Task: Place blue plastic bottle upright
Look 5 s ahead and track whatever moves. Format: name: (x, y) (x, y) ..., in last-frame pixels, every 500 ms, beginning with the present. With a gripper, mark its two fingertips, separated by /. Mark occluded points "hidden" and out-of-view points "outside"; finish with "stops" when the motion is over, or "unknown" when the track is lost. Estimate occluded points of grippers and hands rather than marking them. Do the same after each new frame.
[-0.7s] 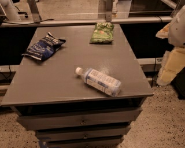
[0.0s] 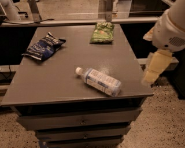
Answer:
clear plastic bottle with blue label: (100, 81) (100, 81) (100, 81) (100, 81) (100, 81) (100, 81) (101, 75) (103, 66) (106, 56) (108, 48) (108, 43)
robot gripper with yellow fingers: (146, 83)/(144, 38) (122, 85)/(125, 46) (99, 88)/(106, 54) (83, 89)/(94, 61) (85, 89)/(94, 67) (86, 90)/(95, 72) (87, 82)/(96, 68) (89, 71)/(97, 57) (92, 59)/(99, 47) (95, 50)/(100, 39) (96, 45)/(101, 34)

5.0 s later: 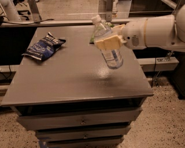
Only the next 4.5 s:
clear plastic bottle with blue label: (108, 43) (108, 45) (108, 50) (107, 55) (106, 59) (106, 62) (106, 63) (106, 62) (106, 62) (105, 62)
robot gripper with yellow fingers: (96, 45)/(101, 34) (98, 47)/(104, 36) (99, 51)/(105, 41) (98, 57)/(105, 46) (98, 60)/(105, 50) (98, 62)/(105, 53) (98, 63)/(105, 53) (98, 64)/(106, 53) (101, 71)/(112, 50) (103, 78)/(119, 47)

